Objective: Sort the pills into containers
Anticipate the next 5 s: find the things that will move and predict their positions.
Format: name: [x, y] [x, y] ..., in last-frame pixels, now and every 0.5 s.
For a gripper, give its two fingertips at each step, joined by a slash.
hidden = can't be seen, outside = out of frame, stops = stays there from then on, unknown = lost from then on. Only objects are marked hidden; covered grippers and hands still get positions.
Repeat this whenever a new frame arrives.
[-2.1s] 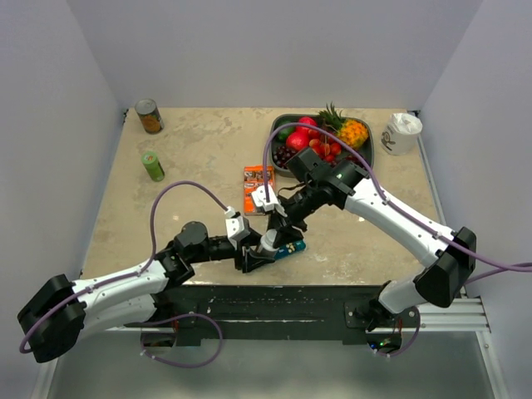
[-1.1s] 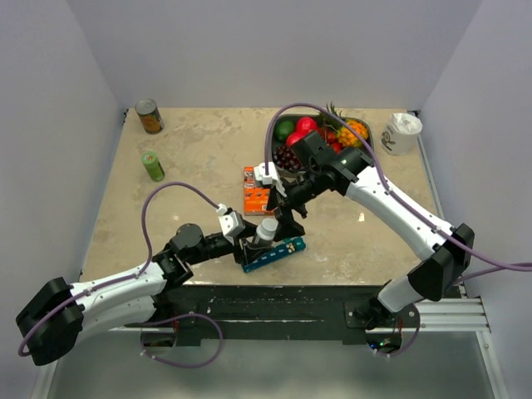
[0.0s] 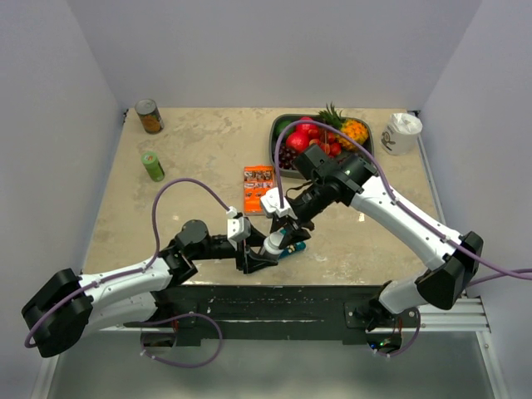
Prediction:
white-capped pill bottle: [271, 246] [269, 246] [265, 242] [259, 231] [264, 236] [270, 245] [272, 246] [263, 237] [259, 225] [266, 234] [271, 245]
robot's left gripper: [276, 244]/[277, 261] [275, 247]/[276, 264] [269, 238]/[273, 254] [262, 226]/[270, 240] [266, 222]/[273, 238] [276, 244]/[276, 262] [277, 244]/[278, 261] [264, 231]/[271, 245] [259, 222]/[269, 234] [268, 232]/[273, 248] [277, 246]/[277, 263]
robot's right gripper: [279, 247]/[271, 234] [277, 249]/[270, 237] [270, 240]/[267, 229] [263, 232]/[265, 219] [278, 229]/[275, 201] [288, 249]/[270, 223] [281, 248]/[272, 236] [266, 234]/[265, 222] [257, 227]/[262, 209] [286, 232]/[274, 200] [282, 248]/[270, 231]

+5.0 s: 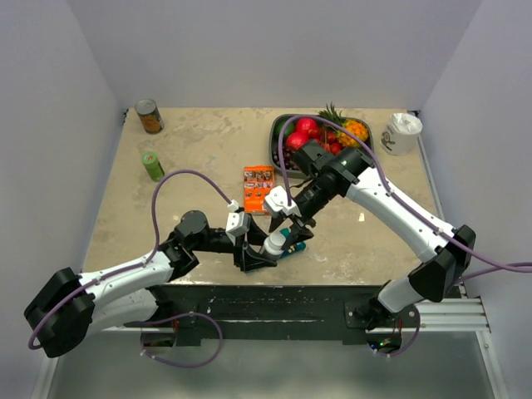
white-capped pill bottle: [272, 246] [266, 240] [263, 236] [266, 237] [266, 236] [264, 231] [263, 229] [266, 239] [267, 241] [265, 232] [265, 231]
robot's left gripper: [277, 246]/[277, 263] [271, 239]/[275, 255] [265, 234]/[271, 247] [271, 238]/[272, 252] [274, 236]/[274, 251] [266, 226]/[270, 241] [266, 225]/[270, 241] [272, 245]/[271, 260] [272, 243]/[271, 259] [270, 232]/[272, 247] [270, 230]/[272, 245]
robot's right gripper: [282, 248]/[270, 232] [275, 240]/[271, 229] [266, 231]/[265, 222] [274, 236]/[269, 224] [283, 255]/[264, 225] [271, 230]/[267, 204] [264, 223]/[264, 216] [273, 245]/[265, 234] [278, 254]/[260, 227] [273, 237]/[270, 216] [269, 235]/[267, 218]

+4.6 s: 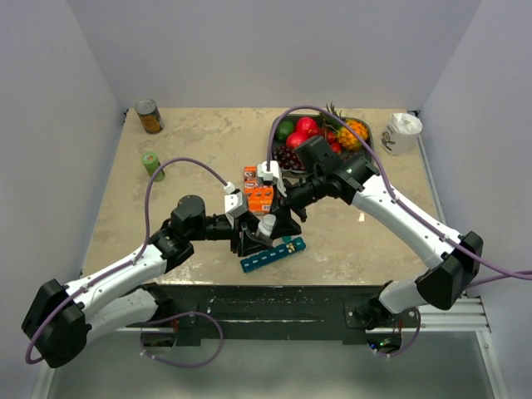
white-capped pill bottle: [264, 229] [265, 232] [269, 245] [269, 242] [266, 239] [265, 235] [267, 237] [269, 238] [265, 228] stops
robot's left gripper: [270, 231]/[272, 246] [269, 232]/[272, 247] [273, 248]/[271, 263] [274, 243]/[272, 259] [272, 237]/[272, 253] [270, 233]/[272, 249] [270, 234]/[272, 250] [276, 239]/[274, 256] [269, 226]/[272, 243] [267, 220]/[272, 236] [269, 224]/[272, 241]
robot's right gripper: [271, 236]/[269, 216] [268, 231]/[267, 221] [276, 248]/[269, 237] [280, 255]/[264, 233] [271, 243]/[262, 220] [268, 234]/[265, 217] [270, 237]/[265, 224] [275, 245]/[262, 229] [276, 233]/[269, 201] [265, 221]/[267, 199] [267, 228]/[262, 215]

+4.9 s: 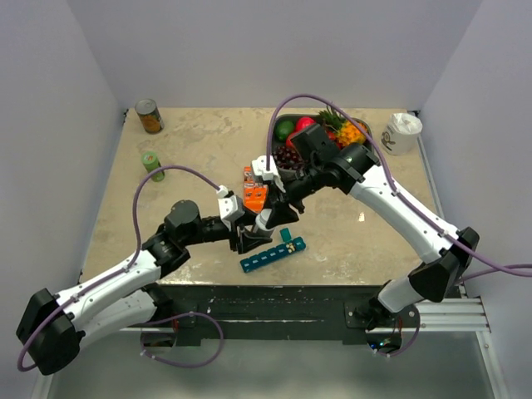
white-capped pill bottle: [262, 224] [262, 231] [259, 229] [259, 223] [263, 227] [266, 230] [258, 225] [254, 218] [263, 235] stops
robot's left gripper: [268, 222]/[272, 239] [270, 228]/[271, 247] [265, 227]/[269, 244] [264, 220]/[269, 237] [266, 226]/[271, 241] [271, 231]/[274, 246] [259, 223]/[266, 238] [259, 215]/[266, 230] [268, 236]/[270, 253] [273, 240]/[273, 257] [267, 230]/[272, 247]
robot's right gripper: [266, 225]/[263, 213] [266, 233]/[258, 221] [260, 230]/[255, 218] [265, 218]/[259, 186] [269, 216]/[268, 185] [273, 230]/[267, 215] [260, 224]/[260, 214] [264, 220]/[265, 197] [286, 240]/[265, 208] [279, 246]/[262, 224] [269, 234]/[263, 223]

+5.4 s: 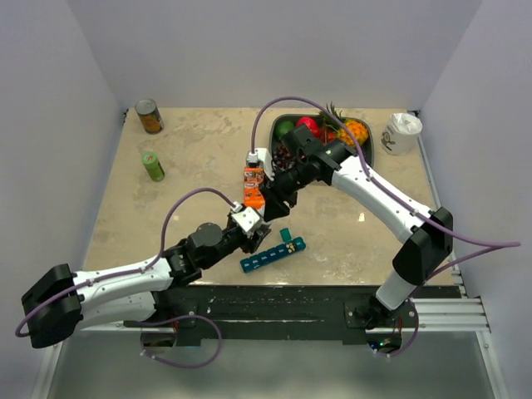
white-capped pill bottle: [259, 222] [263, 233] [271, 242] [272, 239] [265, 230] [264, 232] [271, 243] [269, 244] [259, 234] [257, 229] [266, 244]
robot's left gripper: [259, 215]/[271, 229] [267, 227]/[271, 245] [278, 247]/[277, 264] [278, 242]/[278, 258] [259, 220]/[269, 235] [266, 226]/[273, 243] [277, 247]/[277, 263] [279, 248]/[278, 264] [259, 230]/[267, 244] [255, 218]/[265, 233] [272, 241]/[275, 258]
robot's right gripper: [265, 218]/[268, 207] [295, 231]/[280, 194] [289, 250]/[268, 224] [285, 243]/[276, 231] [266, 225]/[267, 216] [279, 225]/[276, 196] [292, 252]/[271, 223] [284, 248]/[276, 237] [266, 232]/[267, 224] [279, 232]/[279, 206] [280, 252]/[264, 222]

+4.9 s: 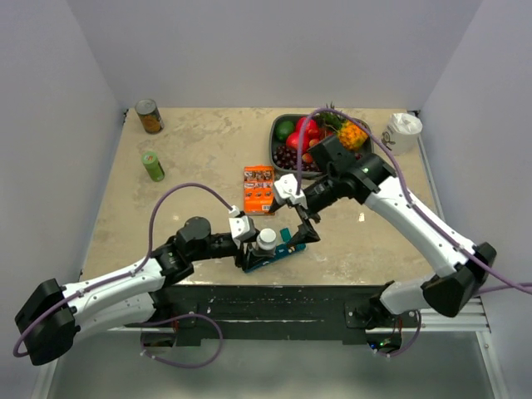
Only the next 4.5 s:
white-capped pill bottle: [264, 244] [267, 244] [271, 243] [333, 219] [374, 211] [383, 209] [382, 214] stops
robot's left gripper: [270, 239]/[274, 256] [274, 241]/[277, 258] [270, 235]/[276, 260] [246, 216]/[263, 242] [243, 217]/[260, 242] [240, 215]/[259, 238] [252, 232]/[264, 259] [260, 246]/[266, 272] [259, 250]/[264, 271] [263, 252]/[266, 264]
robot's right gripper: [285, 246]/[269, 213] [274, 249]/[265, 231] [274, 244]/[270, 232] [339, 210]/[344, 200] [378, 203]/[387, 197] [382, 202]/[391, 197] [374, 212]/[395, 201] [344, 214]/[354, 192] [305, 217]/[309, 210] [290, 221]/[294, 217]

